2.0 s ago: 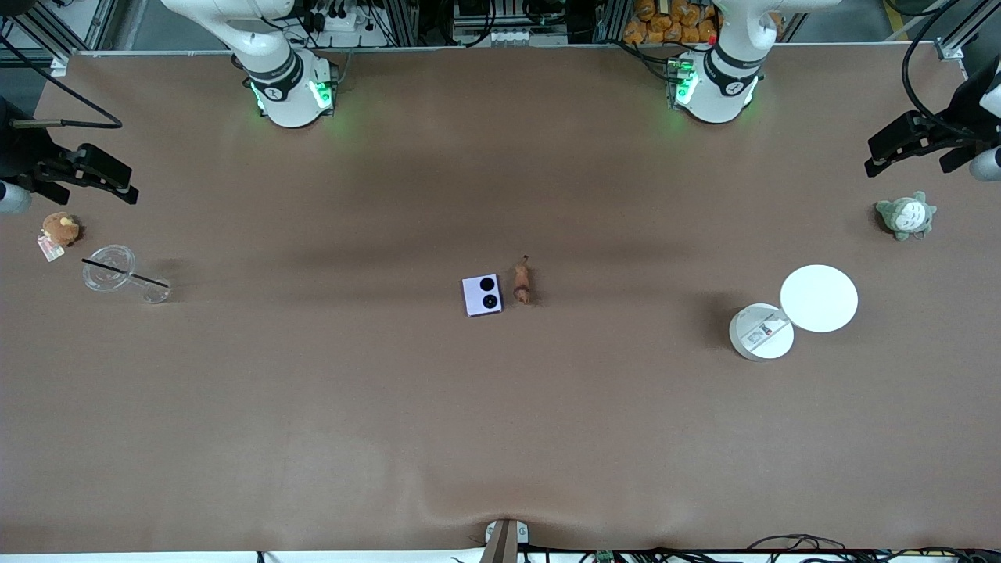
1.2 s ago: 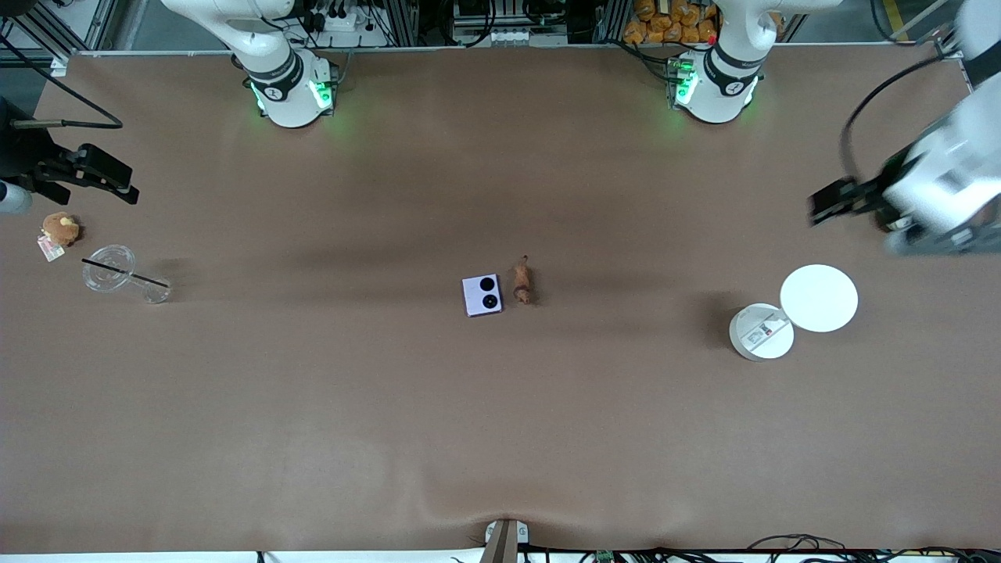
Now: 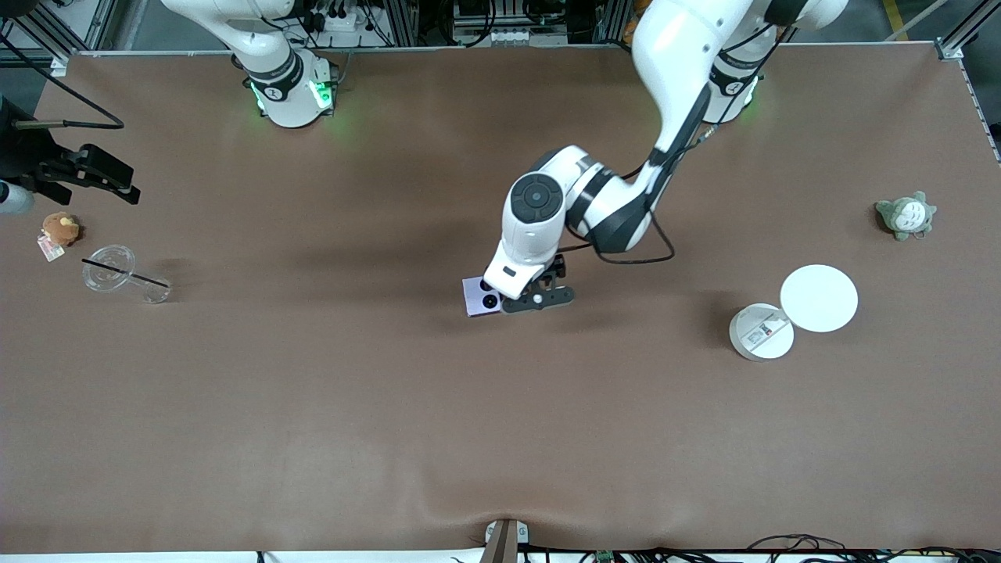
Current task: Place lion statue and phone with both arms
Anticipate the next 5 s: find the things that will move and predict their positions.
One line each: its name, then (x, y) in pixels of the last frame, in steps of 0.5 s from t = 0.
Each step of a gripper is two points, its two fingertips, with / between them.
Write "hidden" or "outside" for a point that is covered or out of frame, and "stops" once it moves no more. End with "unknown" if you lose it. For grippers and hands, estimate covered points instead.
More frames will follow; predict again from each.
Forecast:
robot's left gripper: (502, 291)/(544, 283) (496, 299)/(531, 293) (511, 295)/(527, 294) (533, 311)/(550, 309) (637, 352)/(655, 353) (679, 347)/(697, 348) (691, 336)/(708, 337) (700, 340)/(718, 341) (707, 341)/(736, 342) (714, 335)/(762, 336) (744, 319)/(801, 318)
robot's right gripper: (72, 199)/(135, 198) (72, 199)/(135, 198) (72, 199)/(135, 198) (73, 199)/(135, 198) (77, 200)/(141, 198) (110, 221)/(171, 217) (162, 256)/(218, 249) (191, 279)/(243, 271) (283, 302)/(333, 294) (361, 315)/(407, 308) (418, 322)/(461, 315)

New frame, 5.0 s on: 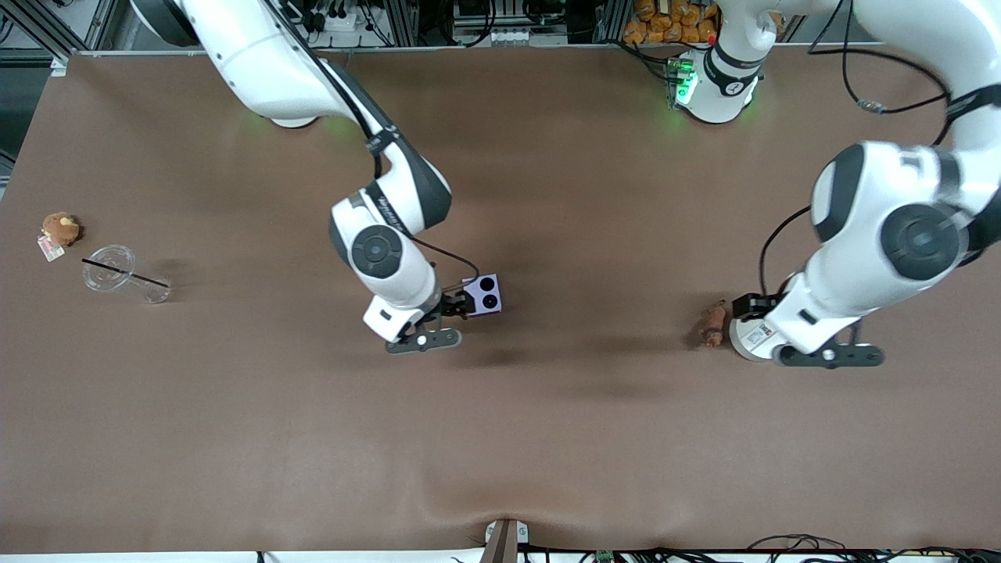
lavender flip phone: (482, 294) (482, 294) (482, 294) (482, 294) (482, 294) (476, 294) (374, 298) (273, 301) (190, 304) (184, 305) (202, 301)
robot's left gripper: (746, 319)/(803, 318) (814, 279)/(881, 273) (858, 225)/(927, 217) (889, 179)/(960, 169) (891, 154)/(961, 145) (869, 145)/(938, 139) (859, 147)/(929, 142) (854, 152)/(923, 147) (851, 170)/(920, 166) (845, 175)/(912, 172) (846, 178)/(913, 174)
robot's right gripper: (419, 322)/(462, 315) (434, 321)/(476, 317) (456, 308)/(496, 305) (463, 301)/(502, 298) (462, 301)/(501, 298) (462, 306)/(496, 304) (413, 318)/(451, 321) (263, 311)/(307, 314) (167, 307)/(207, 308) (164, 312)/(199, 313) (189, 303)/(221, 303)

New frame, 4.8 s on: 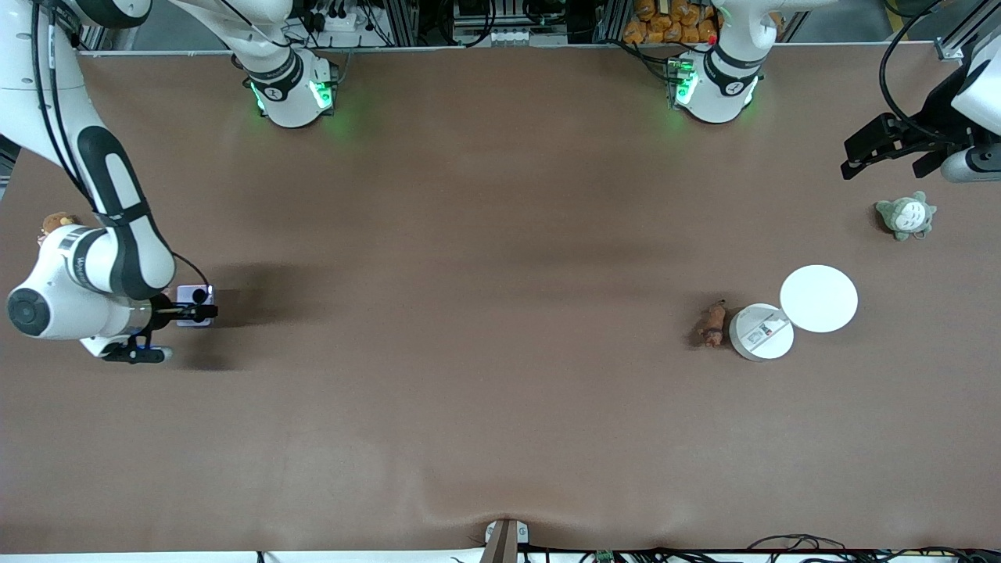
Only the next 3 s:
lavender flip phone: (194, 305) (214, 294) stops
robot's right gripper: (179, 309)/(211, 310) (192, 297)/(226, 298) (141, 306)/(183, 306) (110, 303)/(166, 298) (108, 247)/(169, 243) (83, 193)/(148, 190) (73, 191)/(138, 189)

